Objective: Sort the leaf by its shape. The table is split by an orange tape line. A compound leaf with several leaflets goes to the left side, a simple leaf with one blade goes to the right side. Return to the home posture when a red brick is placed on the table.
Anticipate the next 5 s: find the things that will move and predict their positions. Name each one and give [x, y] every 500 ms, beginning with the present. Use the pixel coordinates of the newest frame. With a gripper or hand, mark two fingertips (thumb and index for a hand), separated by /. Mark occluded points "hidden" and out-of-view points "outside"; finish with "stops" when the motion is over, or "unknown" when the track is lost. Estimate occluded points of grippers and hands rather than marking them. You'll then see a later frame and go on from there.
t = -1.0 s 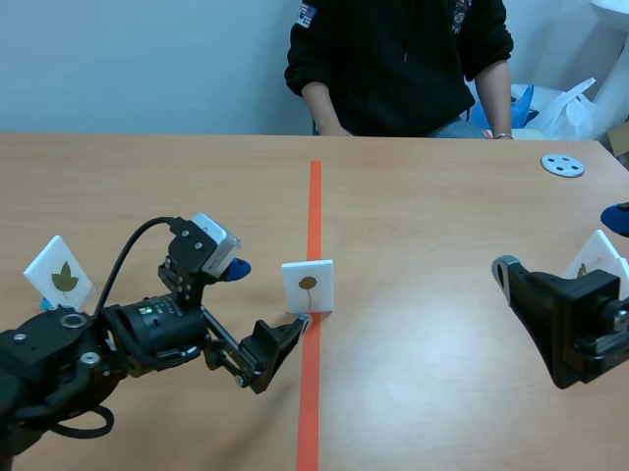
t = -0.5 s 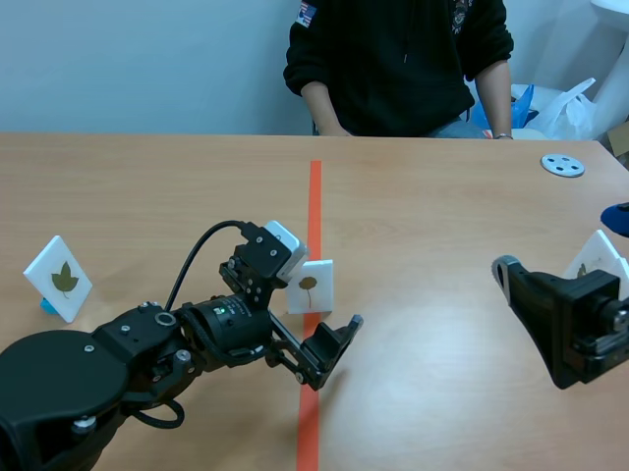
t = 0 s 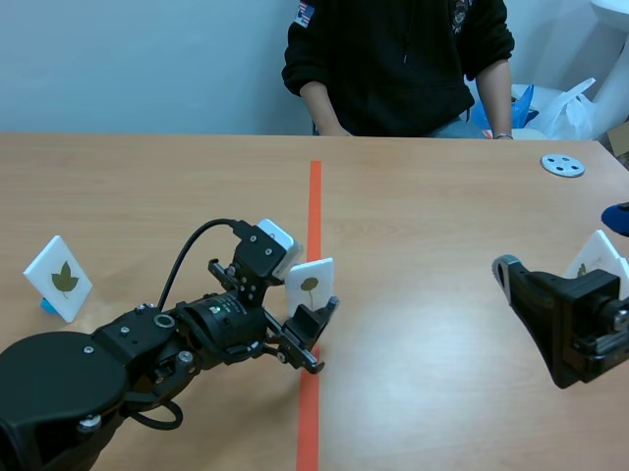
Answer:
white card with round leaf picture: [310, 287] [317, 289] [319, 287] [272, 243] [183, 233] [117, 261] [83, 300] [73, 315] [71, 321] stops
red and green brick flower: hidden hidden hidden hidden [524, 87] [497, 114] hidden hidden hidden hidden hidden
hand on the left: outside outside [362, 143]/[352, 153] [367, 137]/[358, 147] outside [372, 142]/[366, 152] [377, 141]/[371, 151] [382, 140]/[376, 150] [384, 140]/[379, 149] [392, 136]/[385, 146] [404, 134]/[395, 141]
hand on the right: outside [540, 102]/[553, 103] outside outside [531, 81]/[521, 94] [496, 103]/[503, 121] [427, 128]/[439, 141] [401, 136]/[407, 145] [408, 138]/[412, 147] stops
robot's left gripper: [302, 275]/[334, 299] [304, 295]/[313, 301] [324, 291]/[325, 292] [267, 239]/[268, 239] [170, 224]/[171, 225] [112, 257]/[114, 257] [82, 303]/[83, 303] [62, 324]/[70, 324] [31, 314]/[94, 310] [6, 245]/[99, 244] [104, 245]/[189, 280]

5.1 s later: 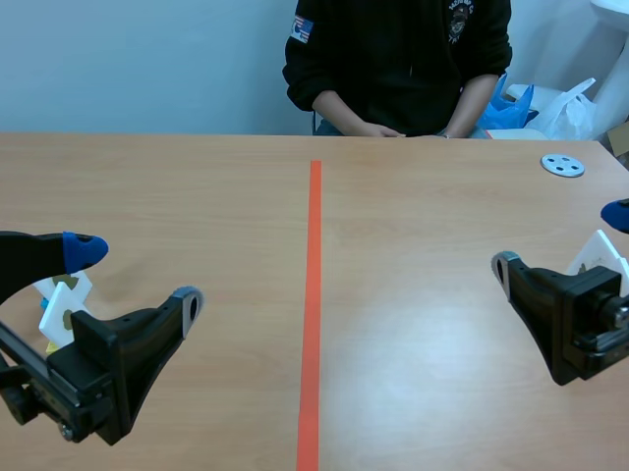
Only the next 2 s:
red and green brick flower: hidden [321, 225] [310, 279] [314, 287] [314, 287]
hand on the left: [405, 135]/[396, 141] [334, 201]/[370, 221] [291, 259]/[363, 291] [309, 212]/[341, 249] [362, 163]/[298, 184]

